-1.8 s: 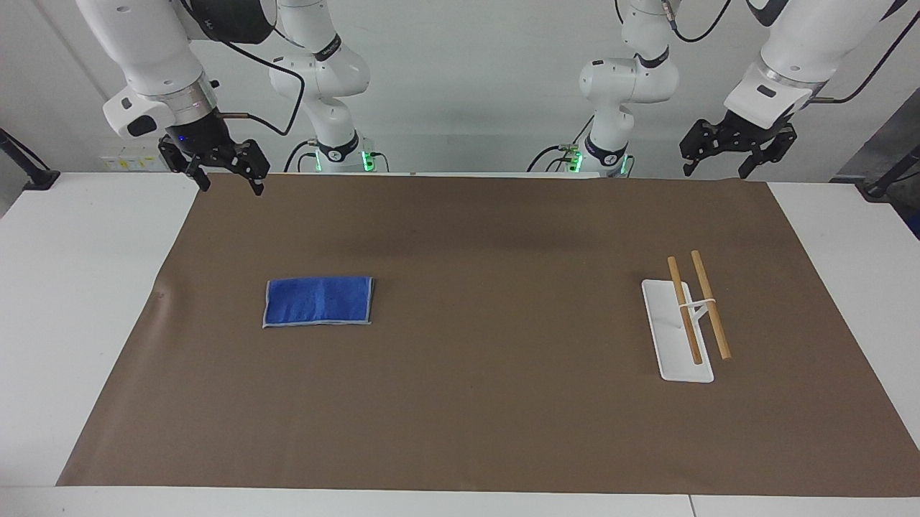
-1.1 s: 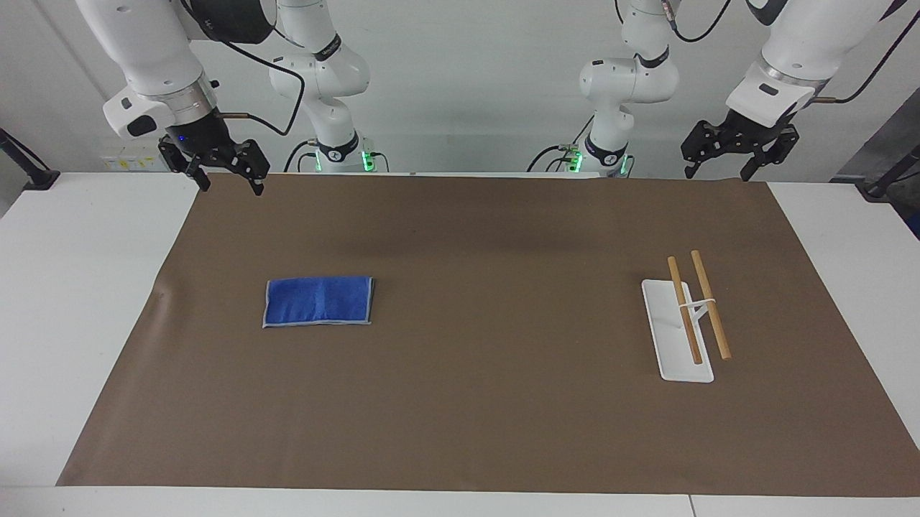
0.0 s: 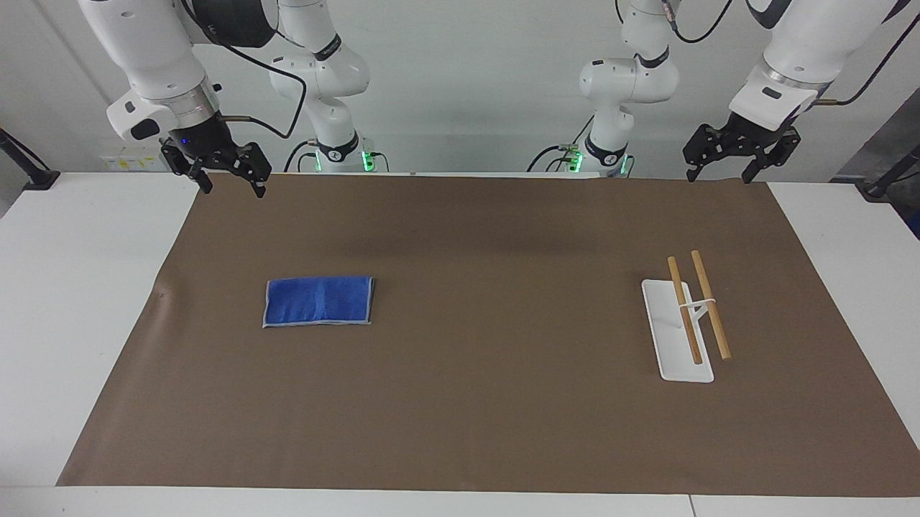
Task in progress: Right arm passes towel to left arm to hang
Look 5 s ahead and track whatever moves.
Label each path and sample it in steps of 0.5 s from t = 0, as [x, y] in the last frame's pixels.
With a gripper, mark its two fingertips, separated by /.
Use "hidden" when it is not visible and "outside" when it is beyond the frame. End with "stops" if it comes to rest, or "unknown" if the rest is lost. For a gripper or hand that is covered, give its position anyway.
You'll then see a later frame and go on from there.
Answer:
blue towel: [318, 302] [318, 302] [318, 302] [318, 302] [318, 302] [318, 302] [317, 304] [320, 307] [366, 284] [414, 255] [445, 234]
robot's left gripper: [692, 178]/[743, 179] [694, 178]/[746, 178] [694, 178]/[746, 178] [694, 178]/[746, 178] [694, 178]/[746, 178] [694, 178]/[746, 178] [694, 178]/[746, 178] [694, 178]/[746, 178] [694, 178]/[746, 178] [681, 174]/[731, 177] [616, 183]/[655, 186]
robot's right gripper: [218, 199]/[268, 202] [278, 271]/[324, 271] [296, 290]/[336, 290] [301, 302]/[339, 301] [301, 303]/[340, 301] [302, 302]/[340, 300] [316, 305]/[328, 304] [326, 299]/[327, 298] [357, 271]/[359, 271] [400, 247]/[401, 246] [431, 224]/[432, 223]

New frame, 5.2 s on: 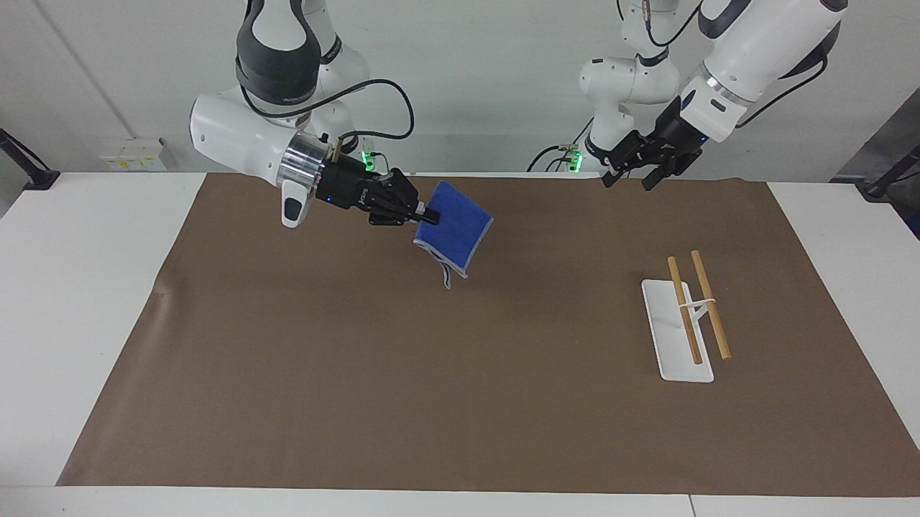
blue towel: [453, 228] [487, 211] [497, 208] [496, 207] [496, 207] [494, 207] [503, 214] [545, 246] [577, 266] [627, 288] [668, 300]
robot's left gripper: [602, 186]/[636, 188] [536, 188]/[559, 185] [507, 178]/[514, 179] [510, 204]/[512, 203] [507, 213]/[510, 210] [513, 221]/[513, 221] [518, 225]/[518, 225] [553, 246]/[553, 245] [609, 277]/[609, 276] [657, 297]/[656, 297] [704, 305]/[703, 304]
robot's right gripper: [440, 219]/[441, 218] [467, 203]/[467, 202] [478, 201]/[478, 200] [478, 200]/[478, 199] [478, 200]/[478, 199] [478, 200]/[478, 199] [473, 219]/[477, 203] [432, 247]/[457, 224] [353, 271]/[394, 260] [307, 261]/[353, 258] [261, 233]/[310, 235]

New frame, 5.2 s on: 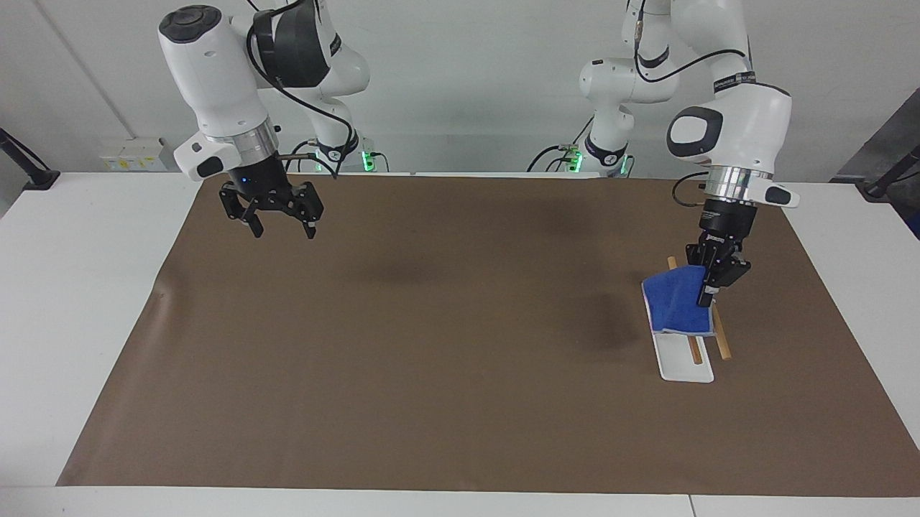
blue towel: [678, 302] [702, 302] [709, 305] [713, 307] [705, 313] [689, 313] stops
robot's left gripper: [718, 305]/[717, 305] [753, 307]/[751, 306] [763, 310]/[762, 310] [774, 310]/[769, 307] [802, 310]/[757, 294] [832, 298]/[780, 282] [775, 297]/[742, 273] [680, 289]/[688, 268] [679, 243]/[719, 236] [687, 194]/[737, 196] [693, 182]/[746, 186]
robot's right gripper: [246, 222]/[295, 224] [205, 186]/[255, 191] [207, 184]/[257, 189] [210, 180]/[259, 183] [209, 179]/[258, 183] [205, 178]/[254, 182] [208, 178]/[258, 182] [210, 181]/[259, 185] [211, 183]/[261, 187] stops

